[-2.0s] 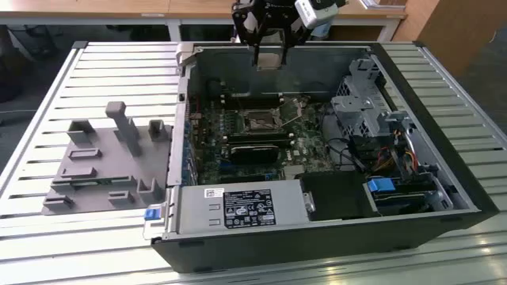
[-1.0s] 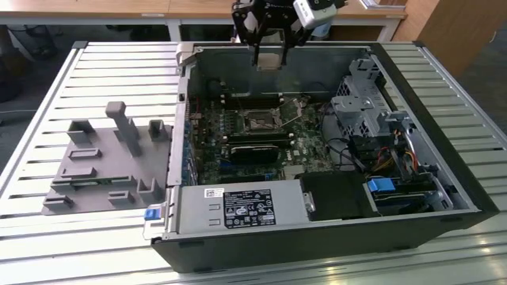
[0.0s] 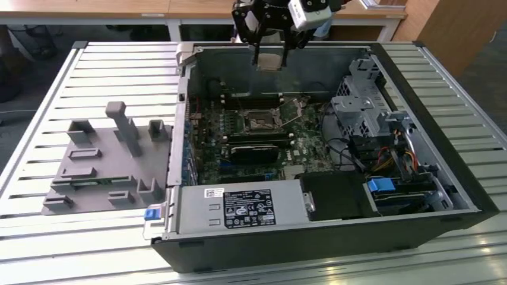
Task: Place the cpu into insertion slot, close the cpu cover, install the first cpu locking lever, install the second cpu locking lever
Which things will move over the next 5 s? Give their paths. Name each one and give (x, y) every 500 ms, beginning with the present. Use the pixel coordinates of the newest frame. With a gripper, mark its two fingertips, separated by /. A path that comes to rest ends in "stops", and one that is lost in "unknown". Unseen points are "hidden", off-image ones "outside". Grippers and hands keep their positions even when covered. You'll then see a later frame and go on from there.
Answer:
square silver CPU: (269, 63) (269, 63) (270, 63) (270, 63) (270, 64) (270, 65) (270, 66) (271, 68) (271, 69) stops
gripper: (280, 72)/(258, 69) (281, 72)/(259, 69) (281, 73)/(259, 69) (282, 74)/(260, 69) (282, 75)/(261, 69) (282, 76)/(262, 69) (283, 78)/(263, 69) (283, 79)/(264, 70) (282, 81)/(265, 71) (282, 84)/(266, 72) (282, 86)/(267, 73)

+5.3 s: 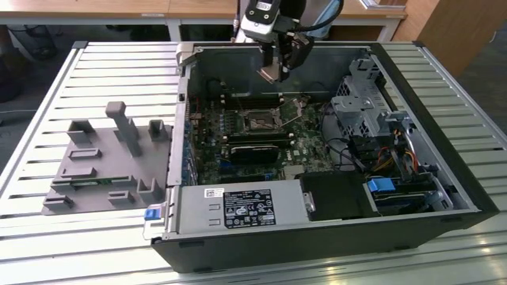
square silver CPU: (272, 74) (272, 75) (272, 77) (272, 79) (271, 81) (271, 83) (271, 84) (271, 86) stops
gripper: (282, 87)/(268, 74) (281, 89)/(269, 76) (280, 91)/(270, 77) (280, 93)/(272, 79) (279, 95)/(273, 81) (278, 97)/(273, 82) (277, 98)/(272, 84) (276, 100)/(271, 86) stops

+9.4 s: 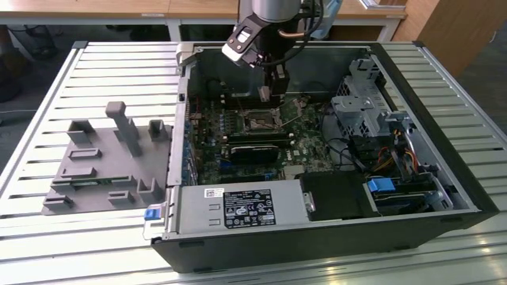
square silver CPU: (269, 94) (268, 95) (268, 95) (268, 96) (268, 96) (268, 97) (268, 98) (268, 98) (267, 100) (267, 102) (266, 104)
gripper: (274, 107)/(270, 93) (274, 108)/(269, 94) (273, 109)/(269, 95) (273, 109)/(269, 95) (273, 110)/(269, 96) (273, 110)/(269, 96) (273, 111)/(269, 97) (273, 112)/(269, 98) (273, 114)/(269, 99) (272, 115)/(268, 101) (270, 118)/(267, 104)

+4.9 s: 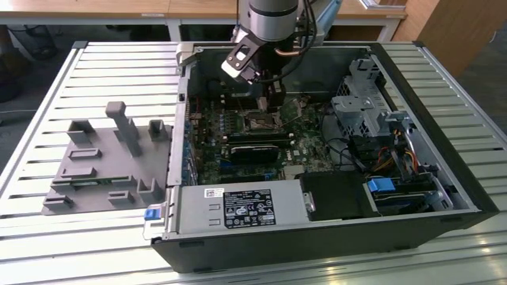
square silver CPU: (266, 104) (265, 106) (264, 109) (263, 111) (262, 114) (262, 115) (261, 116) stops
gripper: (271, 117)/(267, 103) (269, 120)/(266, 106) (269, 123)/(265, 109) (267, 125)/(264, 111) (265, 127)/(262, 113) (264, 128)/(261, 114) (263, 129)/(261, 115) stops

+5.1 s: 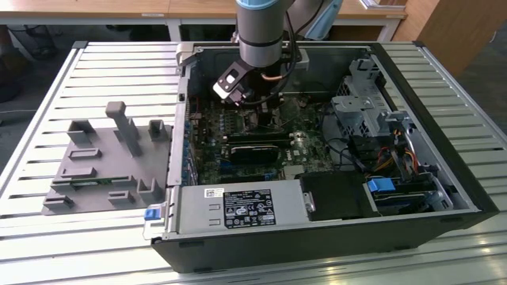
gripper: (262, 133)/(260, 119) (262, 133)/(260, 119) (262, 133)/(260, 119) (263, 134)/(260, 118) (263, 132)/(260, 116) (263, 130)/(261, 117) (262, 126)/(261, 120) (262, 124)/(261, 122) stops

